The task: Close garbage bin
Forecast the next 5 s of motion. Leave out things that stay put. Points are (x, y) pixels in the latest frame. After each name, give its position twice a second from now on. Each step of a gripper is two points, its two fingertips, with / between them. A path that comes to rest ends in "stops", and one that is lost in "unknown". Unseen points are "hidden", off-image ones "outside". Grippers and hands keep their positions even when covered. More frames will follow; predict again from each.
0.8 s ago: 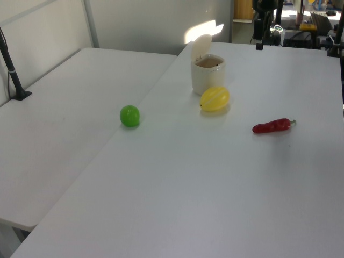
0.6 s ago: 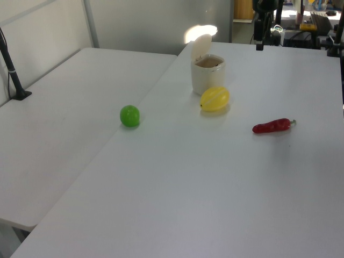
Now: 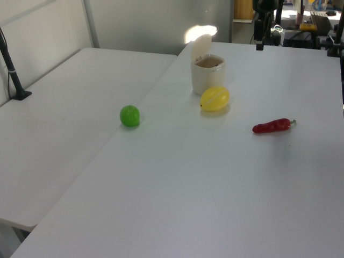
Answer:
white garbage bin lid: (201, 48) (201, 48) (201, 48) (201, 48) (201, 48) (201, 48) (201, 48) (201, 48) (203, 49) (206, 58) (208, 60)
gripper: (267, 38)/(260, 49) (265, 43)/(263, 48) (262, 47)/(262, 47) (241, 43)/(241, 43) (222, 32)/(222, 32) (212, 26)/(212, 26) (209, 27)/(209, 27) (205, 28)/(205, 29) (205, 38)/(205, 38) (210, 53)/(210, 53) (212, 60)/(212, 60)

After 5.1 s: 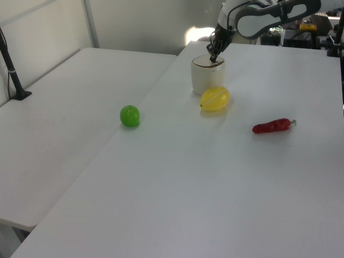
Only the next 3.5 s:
gripper: (212, 60)/(212, 60) (213, 63)/(213, 63) (213, 63)/(213, 63) (214, 61)/(213, 61) (221, 53)/(221, 53) (240, 59)/(240, 59) (265, 43)/(264, 45) (270, 36)/(266, 45)

